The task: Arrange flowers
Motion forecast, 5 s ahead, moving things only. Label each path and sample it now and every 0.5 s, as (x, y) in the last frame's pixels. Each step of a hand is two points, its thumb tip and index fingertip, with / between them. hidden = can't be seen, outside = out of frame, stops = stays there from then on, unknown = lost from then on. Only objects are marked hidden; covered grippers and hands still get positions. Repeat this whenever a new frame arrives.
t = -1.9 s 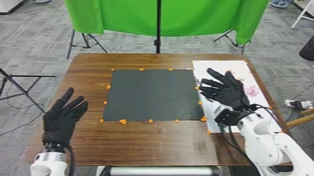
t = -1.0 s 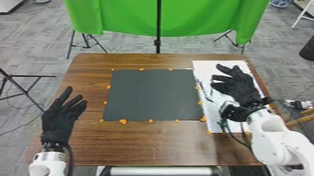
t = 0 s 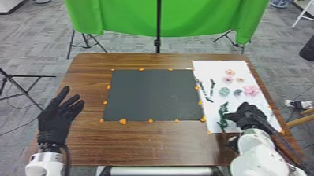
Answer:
green leafy sprig: (223, 117) (223, 117) (222, 117) (206, 112) (183, 106) hidden hidden (133, 109) stops
left black-gloved robot hand: (54, 100)/(67, 87) (53, 100)/(66, 87) (51, 99)/(65, 86) (49, 99)/(63, 86) (50, 95)/(63, 82) (59, 85)/(74, 72) (72, 74)/(87, 62) (70, 74)/(85, 62) (54, 92)/(67, 80) (48, 99)/(62, 86) (48, 100)/(62, 87)
right black-gloved robot hand: (223, 116)/(237, 110) (220, 116)/(232, 109) (218, 116)/(226, 107) (202, 110)/(207, 99) (159, 99)/(160, 87) (127, 100)/(128, 90) (126, 104)/(130, 96) (122, 100)/(132, 93) (145, 77)/(158, 68) (203, 79)/(218, 73) (172, 108)/(183, 100)

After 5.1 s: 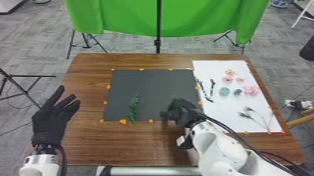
thin branched stem with buds: (257, 118) (257, 118) (257, 118) (257, 118) (257, 118) (257, 118) (256, 118) (253, 115) (221, 105) (165, 103) (145, 107)
left black-gloved robot hand: (49, 100)/(62, 87) (49, 97)/(63, 84) (52, 94)/(65, 81) (51, 95)/(64, 82) (47, 98)/(61, 84) (46, 98)/(59, 85) (46, 98)/(59, 85) (45, 98)/(59, 85) (43, 98)/(57, 84) (44, 97)/(58, 84) (47, 95)/(61, 81)
right black-gloved robot hand: (160, 115)/(171, 106) (143, 116)/(152, 106) (130, 118)/(138, 107) (139, 111)/(149, 101) (203, 94)/(216, 85) (250, 101)/(265, 92) (253, 119)/(266, 111) (251, 116)/(258, 108) (219, 106)/(225, 98) (163, 103)/(166, 94) (143, 106)/(146, 98)

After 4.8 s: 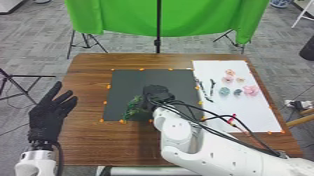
left black-gloved robot hand: (46, 96)/(60, 83) (50, 92)/(63, 79) (50, 91)/(64, 78) (49, 97)/(62, 84) (52, 98)/(65, 86) (50, 99)/(64, 86) stops
right black-gloved robot hand: (143, 106)/(145, 98) (144, 106)/(147, 98) (141, 108)/(145, 100) (146, 87)/(155, 78) (133, 97)/(143, 87) (182, 90)/(193, 81) (203, 91)/(212, 82) (200, 91)/(206, 84) (199, 92)/(203, 84) (199, 84)/(204, 75) (185, 98)/(189, 88)

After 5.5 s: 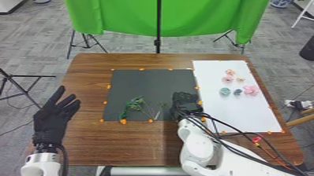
light teal flower: (225, 92) (225, 92) hidden hidden hidden hidden hidden hidden hidden (119, 110) (119, 110)
left black-gloved robot hand: (50, 100)/(63, 87) (48, 100)/(62, 87) (48, 100)/(61, 87) (48, 100)/(61, 87) (48, 101)/(61, 87) (50, 97)/(64, 83) (53, 91)/(67, 78) (57, 86)/(71, 73) (53, 92)/(67, 80) (48, 101)/(61, 88) (50, 103)/(62, 90)
right black-gloved robot hand: (171, 111)/(174, 102) (180, 102)/(189, 92) (211, 96)/(220, 86) (216, 96)/(222, 88) (195, 95)/(200, 87) (171, 98)/(173, 89) (146, 102)/(146, 94) (122, 107)/(119, 98) (146, 86)/(148, 77) (183, 60)/(192, 50) (221, 87)/(229, 78)

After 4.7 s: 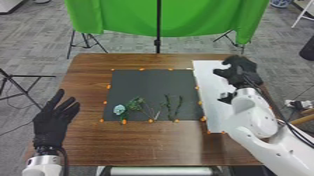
small dusty blue flower: hidden hidden hidden hidden (194, 78) hidden (132, 95) stops
left black-gloved robot hand: (49, 103)/(62, 90) (50, 103)/(63, 90) (51, 103)/(63, 90) (48, 102)/(61, 89) (46, 101)/(60, 89) (47, 99)/(60, 86) (53, 89)/(66, 77) (53, 88)/(66, 76) (50, 98)/(63, 85) (51, 100)/(64, 87) (51, 101)/(64, 89)
right black-gloved robot hand: (214, 72)/(223, 63) (225, 97)/(233, 88) (230, 96)/(238, 88) (215, 89)/(221, 81) (199, 82)/(203, 74) (162, 82)/(163, 73) (130, 94)/(130, 84) (130, 96)/(131, 86) (129, 63)/(135, 50) (169, 74)/(176, 63) (210, 85)/(217, 75)

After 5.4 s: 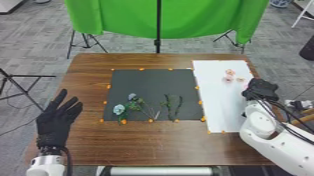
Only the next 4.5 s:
large pink flower: (251, 90) (252, 90) (252, 90) hidden (247, 93) (188, 91) (147, 97) (140, 105) (139, 108) (139, 108)
right black-gloved robot hand: (243, 94)/(250, 86) (244, 90)/(253, 81) (246, 87)/(255, 79) (247, 90)/(254, 82) (243, 89)/(250, 82) (188, 88)/(189, 80) (145, 95)/(143, 84) (136, 101)/(133, 91) (133, 105)/(131, 93) (134, 96)/(133, 82)

